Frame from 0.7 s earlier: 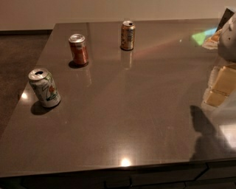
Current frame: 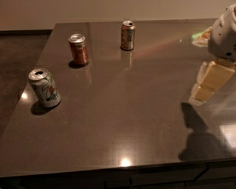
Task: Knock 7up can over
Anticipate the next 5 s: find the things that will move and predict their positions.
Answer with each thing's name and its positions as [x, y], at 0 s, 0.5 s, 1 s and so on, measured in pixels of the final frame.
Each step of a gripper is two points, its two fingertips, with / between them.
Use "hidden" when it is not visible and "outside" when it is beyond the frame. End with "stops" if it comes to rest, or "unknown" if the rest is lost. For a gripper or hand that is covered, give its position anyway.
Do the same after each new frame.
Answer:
robot gripper: [194, 102]/[194, 89] [162, 95]/[163, 83] [135, 92]/[137, 81] [111, 93]/[113, 81] [87, 93]/[89, 81] [69, 96]/[72, 84] [55, 97]/[59, 86] [44, 100]/[49, 87] [38, 103]/[42, 91] [33, 104]/[37, 90] [34, 92]/[38, 80]

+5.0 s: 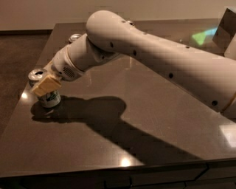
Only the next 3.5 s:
white and green 7up can: [45, 88] [59, 79] [79, 71] [99, 66] [111, 66] [113, 69] [115, 72] [117, 74]
robot gripper: [34, 92]/[38, 80] [48, 81]/[51, 70] [70, 74]/[73, 64] [92, 71]/[94, 61] [105, 73]/[107, 62] [108, 77]/[109, 65] [111, 81]/[112, 69] [112, 84]/[114, 71]

